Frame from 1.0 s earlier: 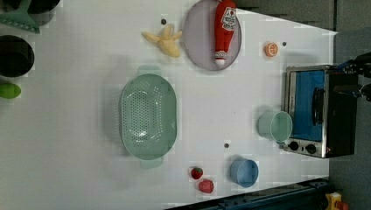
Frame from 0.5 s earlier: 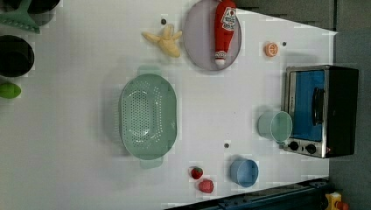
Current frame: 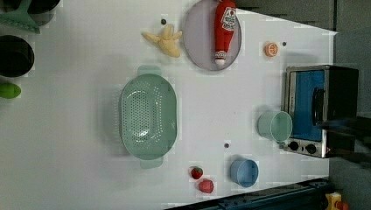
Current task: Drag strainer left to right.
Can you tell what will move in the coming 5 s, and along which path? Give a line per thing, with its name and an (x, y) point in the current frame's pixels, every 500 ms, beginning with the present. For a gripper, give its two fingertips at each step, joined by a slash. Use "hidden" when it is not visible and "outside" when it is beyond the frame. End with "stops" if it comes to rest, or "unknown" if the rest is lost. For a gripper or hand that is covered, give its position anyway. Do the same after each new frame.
green oval strainer: (149, 117) (149, 117) (153, 120) (156, 124) (158, 120) (159, 120) (171, 118) (194, 114) (216, 110) (232, 111) (245, 111)
black robot gripper: (318, 125)/(330, 152) (189, 134)/(211, 160) (174, 129)/(190, 155) (160, 124)/(168, 151) (154, 118)/(158, 145) (164, 110)/(167, 137) (180, 105)/(182, 131) (202, 101)/(203, 126) (224, 97)/(223, 121) (237, 98)/(237, 121) (248, 99)/(249, 122)

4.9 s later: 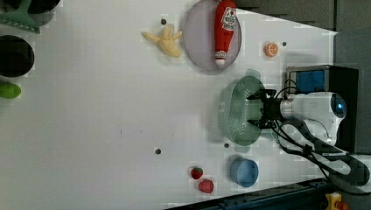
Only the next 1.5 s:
black robot gripper: (246, 98)/(248, 121) (252, 101)/(255, 124) (276, 97)/(288, 121) (333, 104)/(345, 133)

